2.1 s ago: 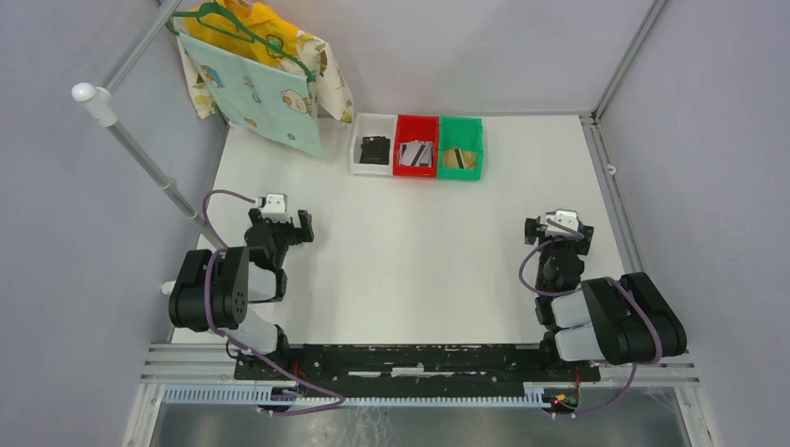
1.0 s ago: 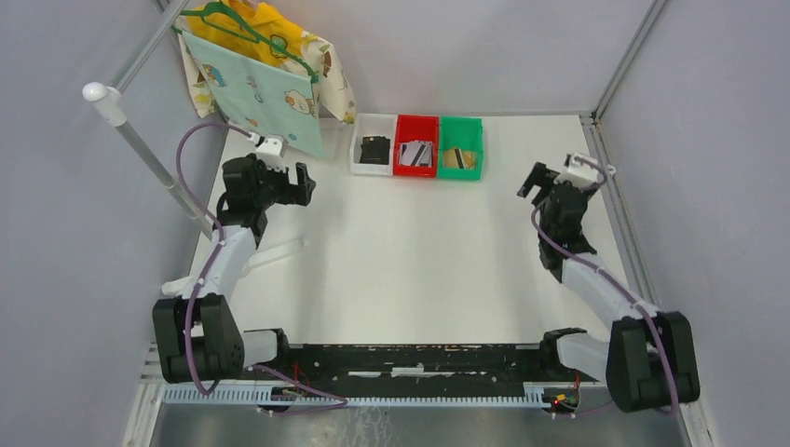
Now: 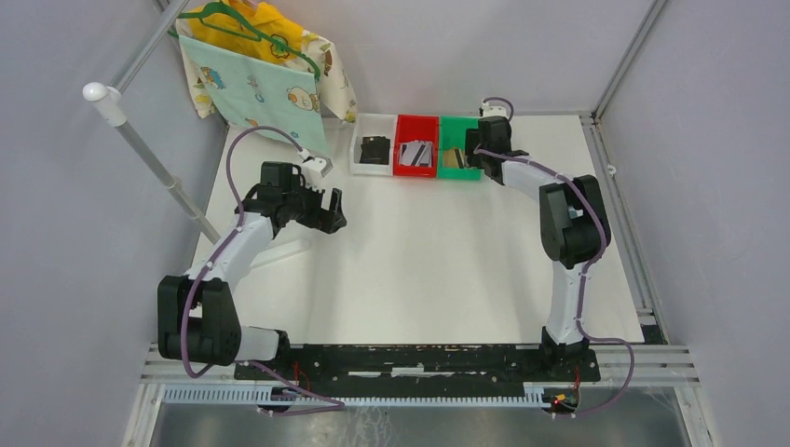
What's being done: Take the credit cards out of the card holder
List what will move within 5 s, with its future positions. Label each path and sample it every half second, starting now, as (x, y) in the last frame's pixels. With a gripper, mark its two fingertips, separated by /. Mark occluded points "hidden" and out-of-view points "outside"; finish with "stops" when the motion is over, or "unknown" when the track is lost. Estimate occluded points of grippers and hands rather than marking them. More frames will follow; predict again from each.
white, red and green joined card bins: (417, 147) (422, 153) (426, 170) (419, 189) (418, 208) stops
blue card holder: hidden hidden (567, 230) (567, 230) (567, 230) (567, 230) (567, 230) (567, 230) (560, 235) (552, 242) (547, 251)
robot's right gripper: (473, 156)/(495, 156) (479, 177)/(491, 177) (487, 199)/(494, 198) (477, 211)/(482, 210) (483, 222)/(487, 222) (486, 218)/(516, 219) (538, 199)/(572, 210) (555, 204)/(587, 216) (553, 205)/(584, 217) (546, 219)/(562, 228) (536, 228)/(564, 245)

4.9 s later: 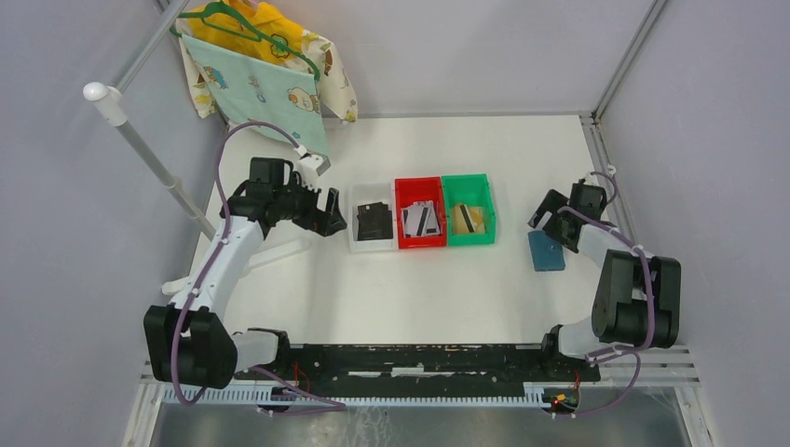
blue card holder: (547, 251) (547, 253) (545, 252) (542, 251) (532, 235) (466, 205) (393, 202) (366, 200) (364, 203) (365, 213) (364, 223)
robot's left gripper: (320, 212)/(345, 224) (319, 213)/(344, 226) (319, 212)/(343, 226) (318, 212)/(343, 225) (321, 207)/(345, 221) (345, 196)/(366, 215) (360, 209)/(379, 224) (361, 217)/(374, 224) (362, 216)/(367, 219) (363, 233)/(366, 239) (361, 244)/(362, 250)
robot's right gripper: (533, 223)/(561, 240) (540, 237)/(569, 255) (532, 242)/(564, 256) (528, 242)/(558, 251) (522, 231)/(547, 241) (465, 182)/(488, 186) (365, 201)/(388, 200) (349, 190)/(373, 193) (371, 180)/(396, 180) (375, 202)/(381, 185) (366, 212)/(367, 200)

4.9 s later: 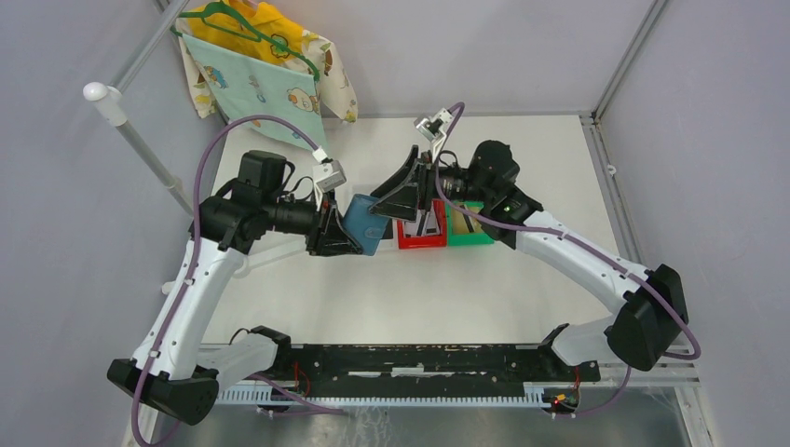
blue card holder: (364, 223) (365, 220) (369, 221) (369, 218) (354, 202) (353, 199) (352, 201) (350, 198) (346, 199) stops
robot's left gripper: (361, 243)/(363, 249) (359, 239)/(362, 252) (362, 230)/(367, 245) (363, 236)/(366, 241) (346, 214)/(352, 218) (346, 212)/(352, 215) (345, 214)/(351, 218) (345, 212)/(351, 215) (339, 213)/(345, 216) stops
robot's right gripper: (369, 210)/(371, 197) (365, 212)/(365, 209) (383, 209)/(383, 206) (381, 214)/(383, 207) (376, 196)/(394, 192) (352, 211)/(370, 208) (351, 209)/(366, 208) (355, 195)/(368, 194) (347, 197)/(364, 197) (343, 200)/(360, 200) (342, 207)/(354, 206)

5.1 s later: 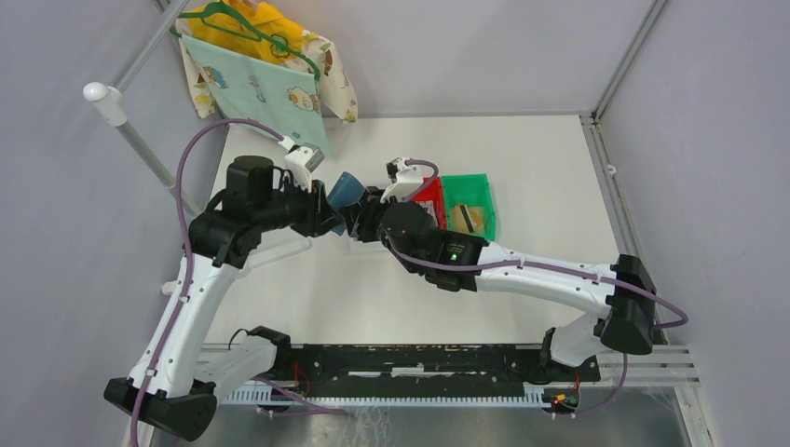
blue card holder: (344, 202) (347, 201) (349, 198) (354, 198) (360, 203) (368, 216) (365, 223) (363, 227) (354, 223) (355, 211) (360, 217)
robot's left gripper: (338, 216)/(344, 219) (340, 214)/(346, 217) (341, 211)/(347, 214) (346, 212)/(351, 216) (352, 215)/(356, 220) (358, 227)/(360, 234) (356, 235)/(357, 242) (355, 239)/(355, 246) (354, 238)/(355, 248) (323, 202)/(347, 234) (325, 199)/(349, 232)
robot's right gripper: (341, 208)/(353, 207) (346, 204)/(355, 203) (357, 200)/(357, 200) (377, 210)/(378, 210) (395, 213)/(413, 200) (393, 247)/(389, 220) (395, 250)/(387, 219) (385, 235)/(380, 220) (371, 239)/(368, 233) (366, 206)/(366, 206) (367, 227)/(367, 227)

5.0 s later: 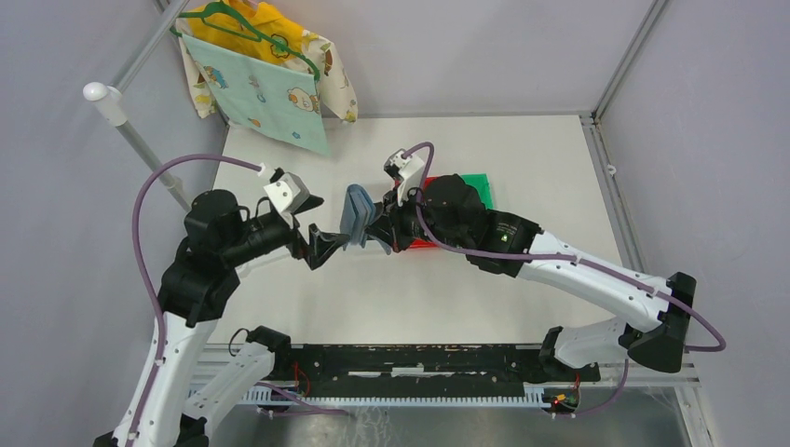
blue card holder: (360, 217) (355, 218) (355, 217) (352, 217) (347, 214) (341, 211) (330, 234) (326, 269) (330, 255) (344, 222) (343, 212)
robot's left gripper: (326, 201)/(350, 233) (326, 205)/(350, 234) (323, 211)/(340, 232) (326, 217)/(344, 242) (322, 210)/(332, 220) (305, 197)/(332, 232) (321, 211)/(340, 252) (323, 222)/(336, 260) (339, 247)/(339, 247) (350, 200)/(350, 200) (345, 203)/(345, 203)
robot's right gripper: (367, 227)/(367, 227) (360, 228)/(360, 228) (361, 225)/(361, 225) (361, 226)/(361, 226) (360, 225)/(360, 225) (368, 226)/(368, 226) (355, 244)/(355, 244) (353, 261)/(353, 261) (341, 265)/(348, 235) (405, 237)/(422, 193) (380, 253)/(382, 217)

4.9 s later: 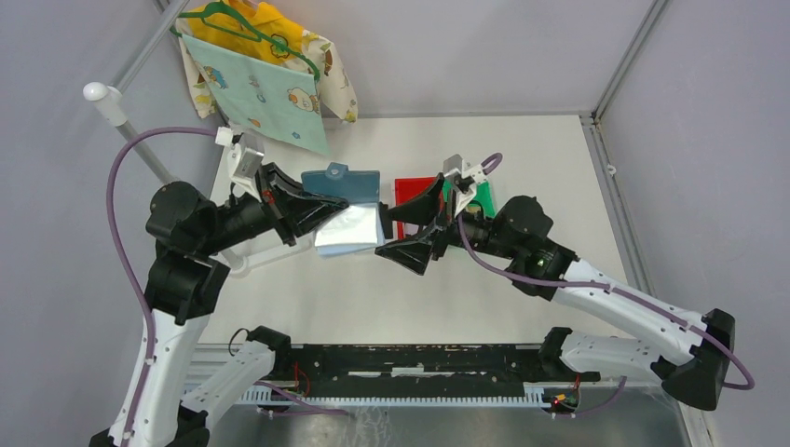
blue card holder: (344, 210) (340, 218) (339, 220) (338, 218) (336, 213) (337, 228) (338, 231) (344, 223) (349, 216) stops
robot's left gripper: (347, 200)/(347, 200) (344, 204)/(344, 204) (344, 204)/(344, 204) (343, 204)/(343, 204) (344, 201)/(344, 201) (333, 182)/(346, 221) (316, 207)/(330, 260) (318, 211)/(328, 245) (330, 206)/(330, 206) (340, 204)/(340, 204) (341, 211)/(341, 211)
robot's right gripper: (377, 247)/(384, 214) (380, 264)/(373, 227) (375, 260)/(367, 231) (372, 247)/(368, 229) (367, 232)/(366, 222) (366, 223)/(366, 223) (368, 225)/(368, 225) (362, 226)/(362, 226) (353, 230)/(354, 223) (363, 251)/(357, 227) (384, 249)/(384, 215)

